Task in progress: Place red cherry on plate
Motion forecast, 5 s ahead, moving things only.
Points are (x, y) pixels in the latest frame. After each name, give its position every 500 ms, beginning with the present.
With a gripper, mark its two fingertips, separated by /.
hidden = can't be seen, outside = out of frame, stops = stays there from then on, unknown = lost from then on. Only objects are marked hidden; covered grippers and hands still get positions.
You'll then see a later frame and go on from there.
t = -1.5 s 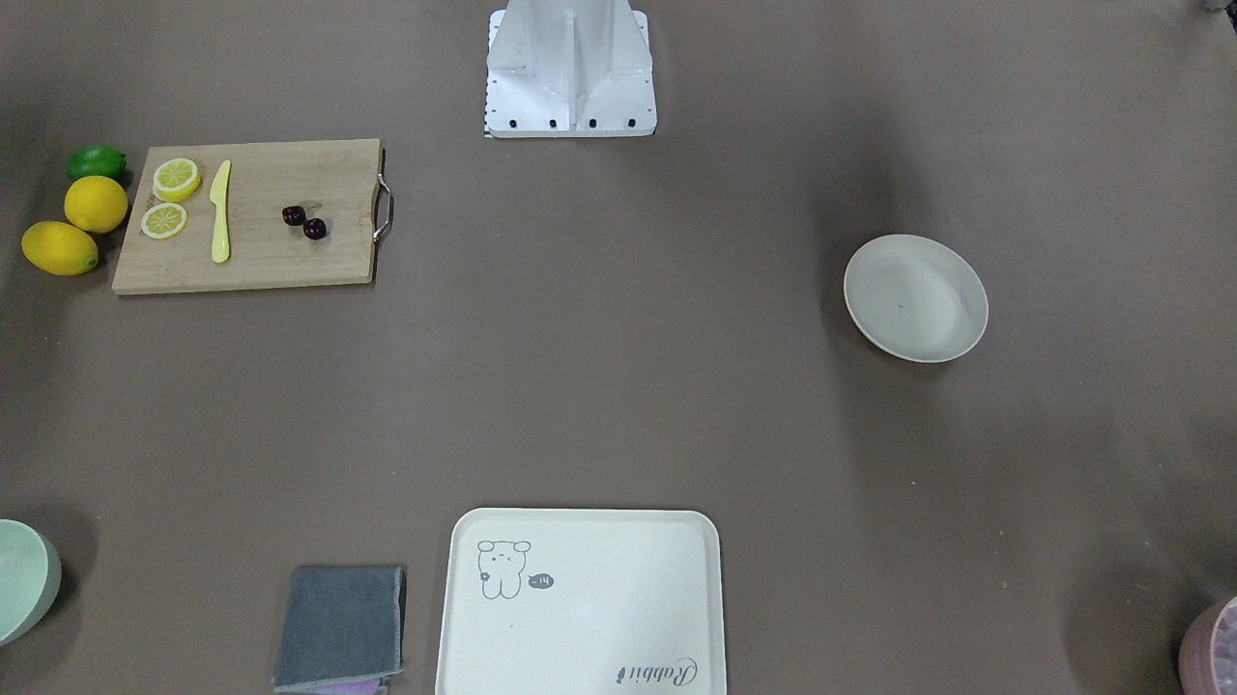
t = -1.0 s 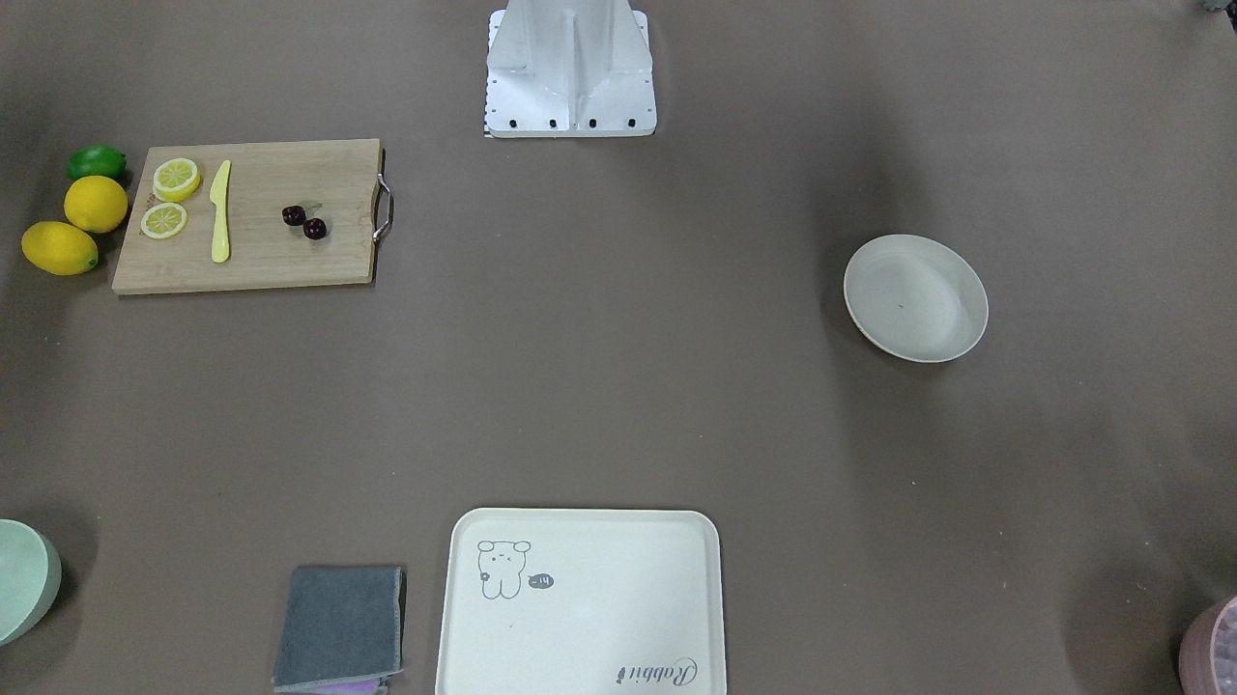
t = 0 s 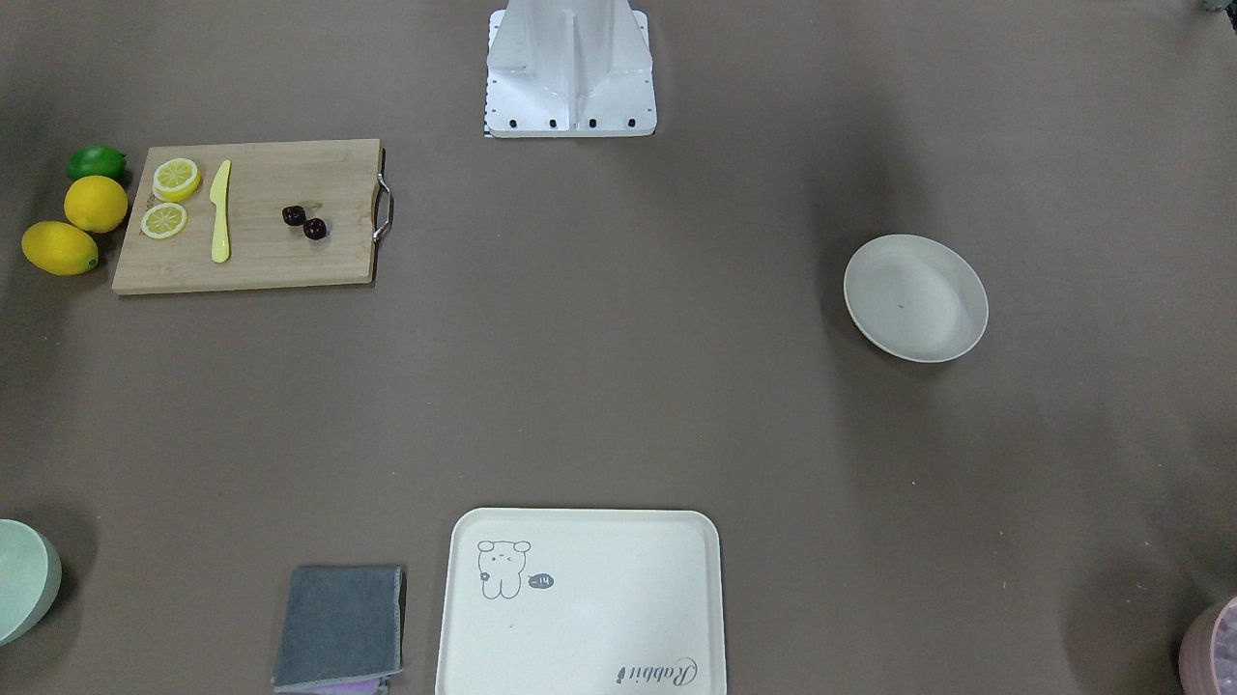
robot's left gripper: outside outside outside outside outside outside outside outside/(1234, 230) (1123, 283)/(1061, 268) (1015, 288)/(957, 272) (997, 290)/(944, 272)

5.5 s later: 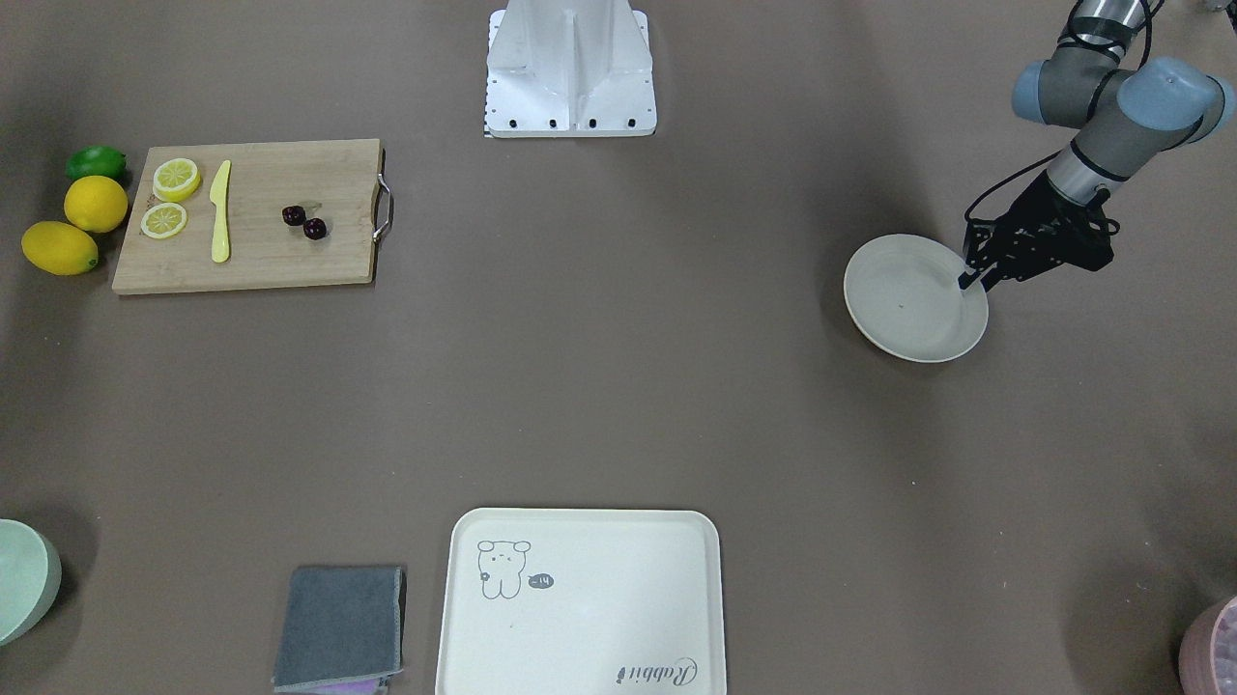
round white plate: (916, 297) (911, 291) (900, 298) (850, 319) (729, 315) (609, 310) (584, 309) stops
robot's left gripper: (978, 292)/(957, 285) (969, 289)/(964, 288) (982, 305)/(979, 304) (918, 331)/(916, 331) (737, 313)/(734, 313) (656, 299)/(653, 299) (656, 299)/(650, 299) (729, 314)/(672, 313) (786, 333)/(723, 331) (798, 341)/(734, 338) (800, 342)/(735, 340)
robot's right gripper: outside outside outside outside outside outside (26, 267)/outside (208, 274)/(122, 284) (322, 256)/(246, 268) (342, 232)/(275, 249) (351, 226)/(287, 244)

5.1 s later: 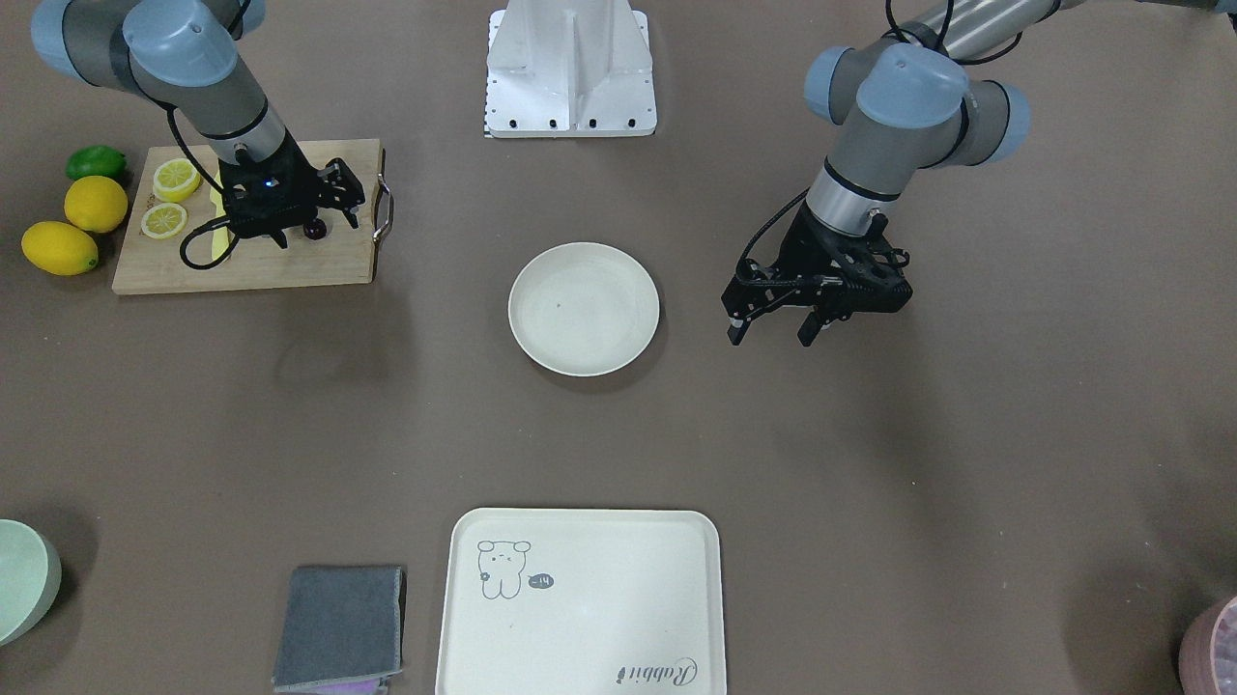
pair of dark red cherries: (303, 222) (303, 222) (303, 222) (303, 222) (346, 228) (389, 233) (437, 245) (502, 274) (568, 303) (582, 309) (582, 309)
robot's left gripper: (800, 342)/(735, 340) (797, 343)/(732, 341) (795, 343)/(730, 341) (794, 343)/(730, 341) (794, 345)/(729, 343) (796, 348)/(731, 346) (817, 358)/(750, 353) (870, 379)/(802, 377) (903, 392)/(835, 394) (913, 398)/(845, 401) (947, 424)/(878, 428)
robot's right gripper: (351, 226)/(286, 244) (342, 228)/(282, 243) (330, 229)/(284, 240) (326, 231)/(301, 238) (323, 230)/(302, 236) (355, 236)/(333, 242) (475, 255)/(453, 259) (568, 303)/(546, 307) (597, 313)/(570, 319) (632, 282)/(567, 298) (526, 322)/(450, 335)

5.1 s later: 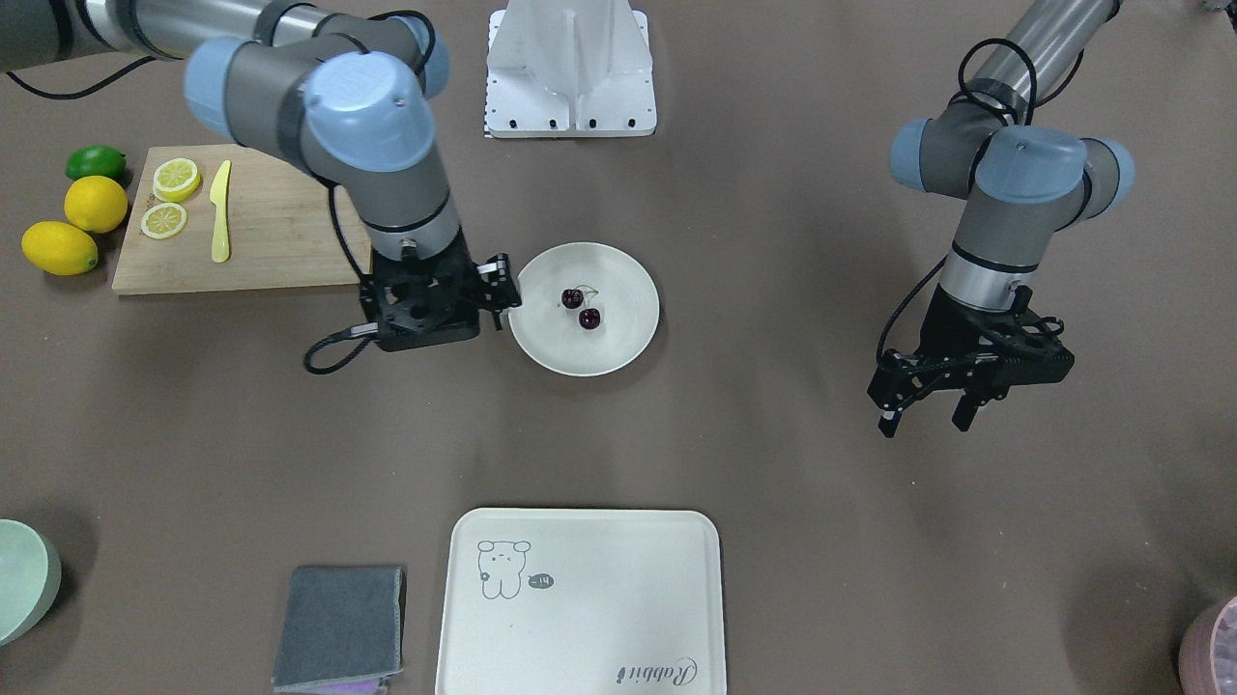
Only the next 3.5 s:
robot's left gripper: (955, 428)/(887, 433) (1073, 436)/(997, 437) outside/(1197, 370) outside outside outside outside outside
robot's right gripper: (496, 325)/(418, 338) (228, 333)/(132, 354) outside outside outside stops

